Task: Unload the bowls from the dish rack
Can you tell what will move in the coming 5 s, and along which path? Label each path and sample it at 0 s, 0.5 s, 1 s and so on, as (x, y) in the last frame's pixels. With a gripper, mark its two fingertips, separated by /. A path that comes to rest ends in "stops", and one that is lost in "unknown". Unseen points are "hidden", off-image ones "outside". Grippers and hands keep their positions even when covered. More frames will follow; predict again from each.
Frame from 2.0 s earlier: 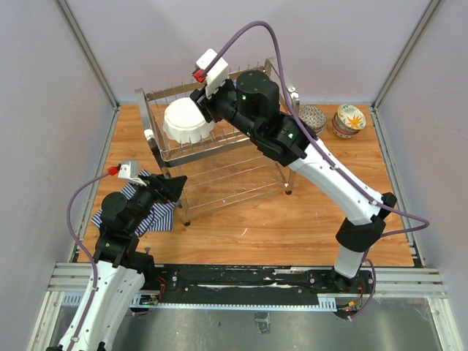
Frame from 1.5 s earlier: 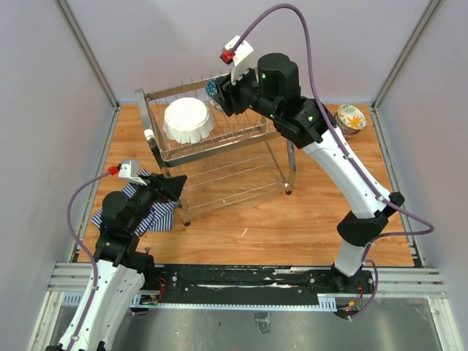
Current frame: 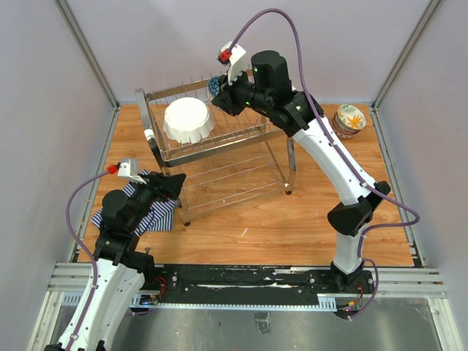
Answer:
blue patterned bowl: (219, 90) (221, 86) (237, 55) (314, 36) hidden (317, 97) (313, 109) (312, 113) (312, 116) stops
robot's right gripper: (213, 101)/(215, 100) (214, 97)/(215, 96) (227, 70)/(227, 69) (297, 47)/(298, 46) (316, 74)/(316, 74) (309, 89)/(309, 89) (301, 99)/(301, 99) (305, 104)/(306, 103) (304, 104)/(304, 104) (302, 108)/(302, 108) (300, 109)/(302, 109)

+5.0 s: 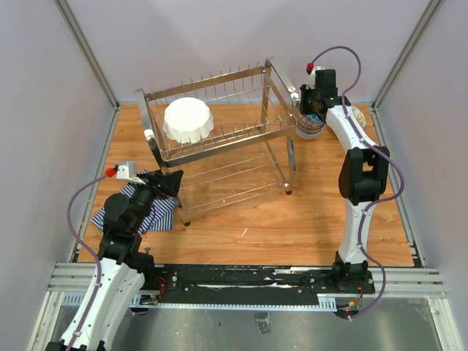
robot's left gripper: (165, 170)/(181, 170) (166, 172)/(182, 174) (160, 177)/(176, 181) (151, 175)/(168, 177) (154, 175)/(170, 175) (154, 173)/(170, 171) (156, 168)/(172, 165) (159, 165)/(175, 161) (162, 159)/(178, 154) (165, 154)/(181, 150) (151, 163)/(167, 158)
robot's right gripper: (300, 109)/(302, 109) (298, 106)/(304, 106) (310, 75)/(321, 75) (309, 70)/(324, 68) (278, 86)/(292, 81) (274, 90)/(289, 84) (279, 94)/(294, 88) (283, 99)/(291, 96) (286, 103)/(292, 101) (293, 109)/(304, 106) (291, 98)/(311, 92)

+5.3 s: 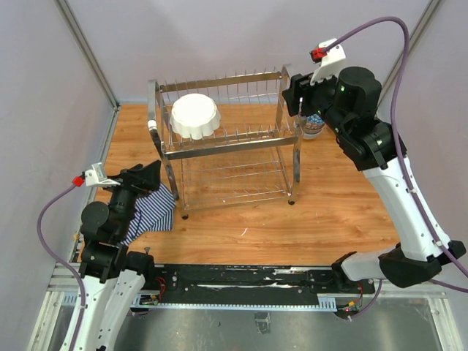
robot's left gripper: (142, 164)/(158, 159) (132, 144)/(149, 142) (145, 110)/(163, 109) (156, 103)/(174, 102) (152, 104)/(171, 102) (146, 108)/(166, 104) (147, 115)/(167, 111) (135, 124)/(154, 122) (142, 141)/(160, 137) (139, 142)/(158, 138) (132, 134)/(152, 132)
robot's right gripper: (283, 92)/(302, 85) (247, 84)/(265, 71) (225, 93)/(241, 81) (210, 105)/(225, 93) (207, 106)/(223, 95) (216, 101)/(233, 91) (221, 104)/(239, 93) (230, 91)/(250, 78) (235, 108)/(253, 95) (229, 108)/(247, 95) (235, 103)/(255, 89)

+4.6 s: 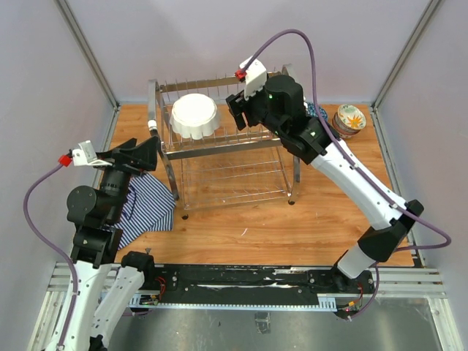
robot's left gripper: (136, 139)/(155, 135) (131, 131)/(151, 129) (135, 81)/(155, 74) (159, 88)/(174, 79) (165, 93)/(179, 83) (156, 92)/(171, 82) (130, 99)/(144, 86) (134, 120)/(146, 102) (136, 137)/(144, 120) (144, 147)/(153, 134) (152, 154)/(163, 143)
robot's right gripper: (229, 110)/(248, 96) (229, 95)/(249, 80) (222, 86)/(242, 73) (223, 91)/(242, 79) (222, 93)/(241, 82) (222, 96)/(240, 85) (219, 98)/(237, 86) (218, 100)/(235, 89) (218, 101)/(236, 89) (222, 96)/(240, 85) (225, 80)/(245, 70)

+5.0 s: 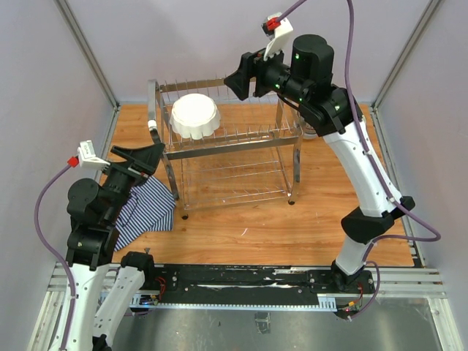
metal dish rack: (227, 140) (227, 140) (227, 140) (227, 140) (227, 140) (229, 139) (230, 139) (237, 140) (245, 141) stops
white scalloped bowl: (195, 116) (195, 116) (195, 116) (195, 116) (195, 116) (196, 116) (198, 116) (205, 117) (213, 119) stops
robot's left gripper: (152, 154)/(163, 143) (150, 159)/(161, 147) (139, 145)/(152, 127) (137, 125)/(153, 106) (144, 115)/(163, 97) (150, 105)/(168, 89) (156, 105)/(174, 91) (169, 110)/(185, 98) (179, 114)/(195, 104) (182, 116)/(197, 107) (181, 117)/(197, 108)
robot's right gripper: (225, 80)/(245, 70) (218, 83)/(237, 74) (199, 106)/(218, 88) (194, 114)/(212, 94) (194, 115)/(213, 94) (193, 116)/(214, 93) (193, 118)/(214, 95) (195, 118)/(215, 96) (199, 124)/(219, 101) (204, 129)/(226, 107) (203, 131)/(224, 110)

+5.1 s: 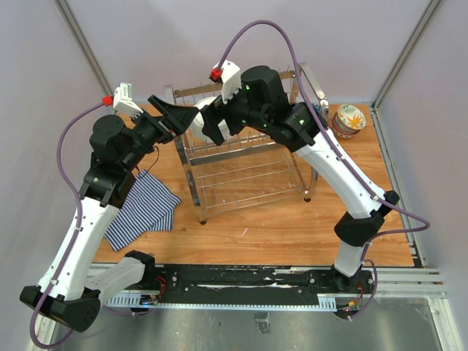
robot's left gripper: (181, 117)/(197, 108) (171, 120)/(188, 107) (161, 128)/(180, 112) stops
robot's right gripper: (203, 132)/(224, 110) (199, 129)/(222, 106) (200, 128)/(223, 105) (201, 125)/(225, 102) (203, 123)/(229, 102) (207, 118)/(234, 97) (213, 112)/(240, 92) (193, 121)/(218, 97) (191, 126)/(214, 102) (191, 124)/(216, 103) (193, 121)/(219, 101)

